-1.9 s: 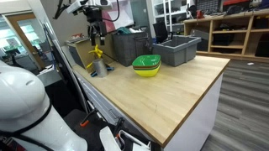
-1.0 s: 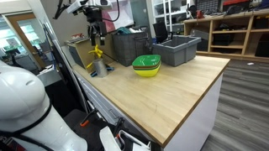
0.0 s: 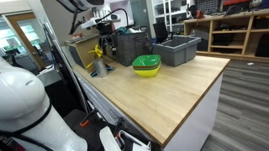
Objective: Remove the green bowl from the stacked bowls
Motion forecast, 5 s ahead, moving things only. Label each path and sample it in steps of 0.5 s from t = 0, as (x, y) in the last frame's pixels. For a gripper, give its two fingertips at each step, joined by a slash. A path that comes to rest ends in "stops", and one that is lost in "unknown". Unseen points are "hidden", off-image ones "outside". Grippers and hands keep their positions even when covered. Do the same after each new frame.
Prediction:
green plastic bowl: (146, 62) (146, 62) (146, 62) (146, 62) (146, 62) (146, 63) (147, 63) (147, 63) (146, 61) (141, 59) (131, 58)
gripper: (114, 55)/(106, 55) (127, 64)/(118, 64) (131, 66)/(122, 66) (131, 59)/(122, 60) (137, 57)/(128, 58) (139, 60)/(133, 61) (138, 60)/(136, 60) (138, 59)/(137, 59) (136, 57)/(136, 57) (131, 56)/(130, 56) (120, 55)/(119, 55)

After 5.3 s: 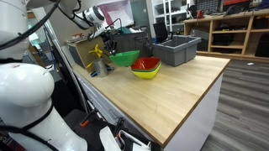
green plastic bowl: (125, 58) (120, 61) (117, 64) (114, 73) (114, 79) stops
gripper: (115, 56)/(114, 56) (109, 59)/(109, 59) (107, 60)/(106, 60) (104, 68)/(104, 68) (105, 74)/(104, 74) (108, 68)/(102, 68) (115, 56)/(106, 57) (123, 53)/(114, 53) (127, 51)/(119, 50) stops

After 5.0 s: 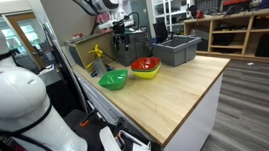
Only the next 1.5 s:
gripper: (127, 51)/(119, 51) (131, 50)/(122, 50) (138, 50)/(127, 50) (142, 41)/(128, 42)

